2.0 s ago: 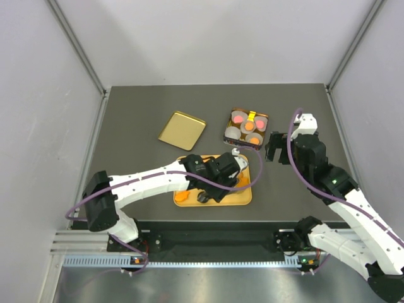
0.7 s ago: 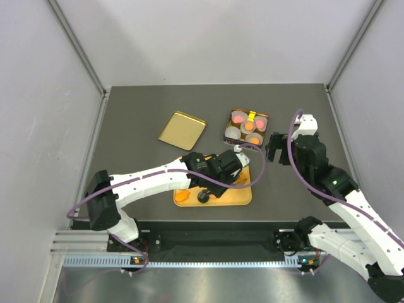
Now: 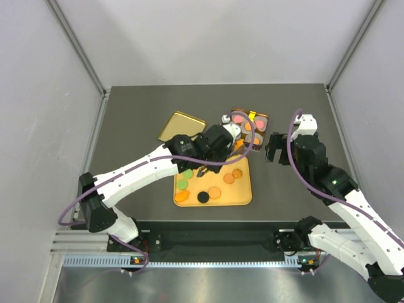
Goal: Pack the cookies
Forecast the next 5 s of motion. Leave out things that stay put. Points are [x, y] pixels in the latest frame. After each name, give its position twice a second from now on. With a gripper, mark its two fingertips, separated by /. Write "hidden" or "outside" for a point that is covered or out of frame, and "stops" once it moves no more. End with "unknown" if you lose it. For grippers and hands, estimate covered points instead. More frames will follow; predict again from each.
orange fish-shaped cookie: [239, 145] hidden hidden hidden hidden hidden hidden hidden [234, 133] stops
metal tongs: [218, 160] [223, 146] [223, 143] [223, 143] [223, 143] [223, 143] [223, 143] [223, 143] [201, 135] [146, 123] [136, 132]
robot's left gripper: [214, 160]/[220, 164] [219, 142]/[225, 145] [219, 141]/[225, 144] [219, 141]/[225, 144] [218, 140]/[224, 144] [217, 142]/[223, 145] [216, 142]/[224, 146] [217, 141]/[225, 146] [213, 133]/[221, 137] [141, 129]/[151, 126] [128, 145]/[140, 139]
robot's right gripper: [267, 145]/[293, 145] [266, 146]/[291, 145] [265, 145]/[290, 144] [266, 145]/[291, 144] [266, 145]/[291, 144] [266, 145]/[291, 144] [266, 145]/[291, 144] [266, 145]/[291, 144] [266, 145]/[291, 144] [259, 145]/[284, 143] [257, 145]/[281, 143]

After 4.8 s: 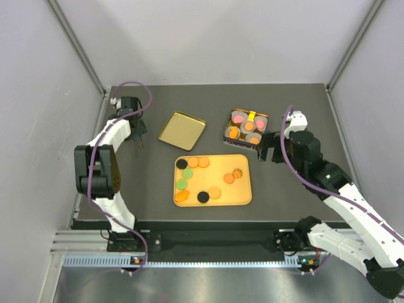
metal tongs: [136, 129] [134, 138] [133, 143] stops
Santa tin lid with gold inside: [182, 131] [182, 131] [182, 131] [182, 131] [183, 131] [181, 126] [200, 102] [220, 86] [229, 83] stops
robot's left gripper: [130, 138]/[141, 133] [127, 151]/[143, 143] [123, 131]/[141, 123] [184, 128]/[197, 132] [188, 139]/[197, 142] [193, 137]/[193, 137] [210, 105]/[210, 105] [224, 81]/[224, 81] [228, 75]/[228, 75] [229, 77]/[229, 77] [231, 80]/[231, 80]
robot's right gripper: [257, 145]/[281, 143] [257, 145]/[281, 143] [257, 146]/[281, 143] [255, 145]/[279, 143] [254, 146]/[278, 143] [251, 146]/[275, 144] [249, 130]/[268, 131] [252, 111]/[261, 116] [237, 110]/[248, 110] [218, 117]/[243, 107] [228, 103]/[245, 98]

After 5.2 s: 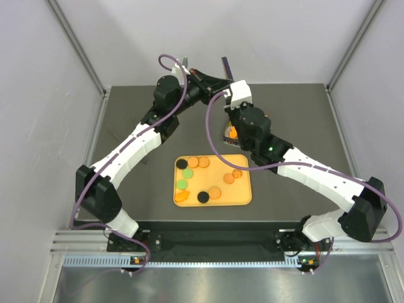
Santa tin lid with gold inside: [231, 86] [235, 93] [252, 87] [246, 96] [239, 95] [237, 95] [235, 96] [232, 95] stops
robot's left gripper: [233, 82]/[233, 82] [231, 82]/[235, 71] [208, 78]/[217, 70] [224, 123]/[240, 127] [224, 123]/[241, 129] [226, 125]/[246, 133] [222, 123]/[242, 130] [195, 111]/[209, 108] [224, 125]/[241, 132] [227, 120]/[244, 129] [232, 116]/[240, 120]
robot's right gripper: [235, 100]/[240, 99] [243, 101]/[246, 100] [260, 93]/[263, 92] [256, 96]/[258, 96] [249, 96]/[252, 96] [248, 97]/[250, 98] [246, 100]/[248, 100] [243, 98]/[246, 99] [244, 95]/[246, 96] [244, 98]/[246, 99] [242, 101]/[244, 102]

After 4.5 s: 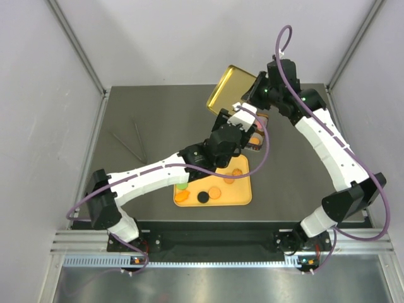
Santa tin lid with gold inside: [232, 93] [231, 95] [231, 96] [232, 92] [249, 101] [257, 117] [256, 118] [255, 120] [254, 120] [252, 122] [250, 123]
robot's left gripper: [227, 119]/[244, 127] [234, 116]/[239, 119] [240, 117]/[240, 117] [230, 107]/[230, 107] [243, 101]/[243, 101] [247, 115]/[247, 115] [245, 115]/[245, 115] [244, 118]/[244, 117] [242, 119]/[242, 118] [241, 120]/[241, 119] [237, 122]/[237, 121]
robot's right gripper: [243, 98]/[245, 99] [242, 101]/[244, 102] [237, 93]/[253, 101] [264, 78]/[285, 89] [270, 113]/[287, 123] [268, 118]/[283, 128] [263, 119]/[276, 130] [260, 120]/[271, 130] [258, 121]/[269, 132] stops

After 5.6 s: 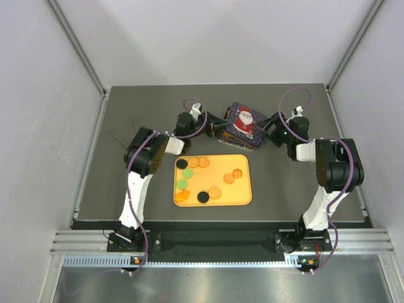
robot's left gripper: [230, 125]/[230, 122] [223, 128]/[224, 125] [220, 129]/[221, 125] [216, 129]/[217, 125] [215, 127]/[216, 124] [216, 127]/[217, 126] [219, 128]/[220, 128] [218, 136]/[219, 134] [210, 135]/[212, 131] [209, 142]/[212, 140] [229, 152]/[232, 150]
robot's right gripper: [256, 124]/[266, 134] [253, 125]/[263, 134] [251, 123]/[263, 132] [250, 122]/[263, 130] [248, 121]/[263, 128] [246, 122]/[261, 127] [245, 120]/[261, 125] [244, 120]/[261, 125] [246, 123]/[263, 129] [254, 106]/[272, 112] [246, 100]/[260, 104]

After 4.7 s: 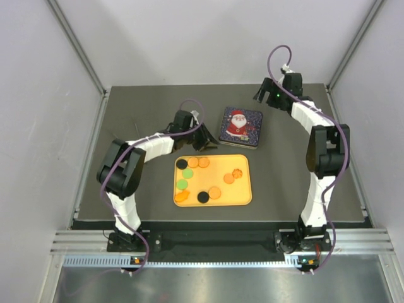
robot's left gripper: [217, 147]/[220, 145] [231, 151]/[234, 149] [234, 150]/[237, 147] [233, 146]/[236, 143] [224, 142]/[228, 139] [220, 139]/[225, 135] [218, 138]/[225, 133] stops
robot's right gripper: [253, 99]/[270, 104] [244, 101]/[258, 105] [240, 103]/[253, 107] [242, 113]/[255, 117] [245, 121]/[259, 125] [247, 124]/[259, 129] [241, 127]/[254, 132] [241, 133]/[257, 138] [246, 132]/[263, 136] stops

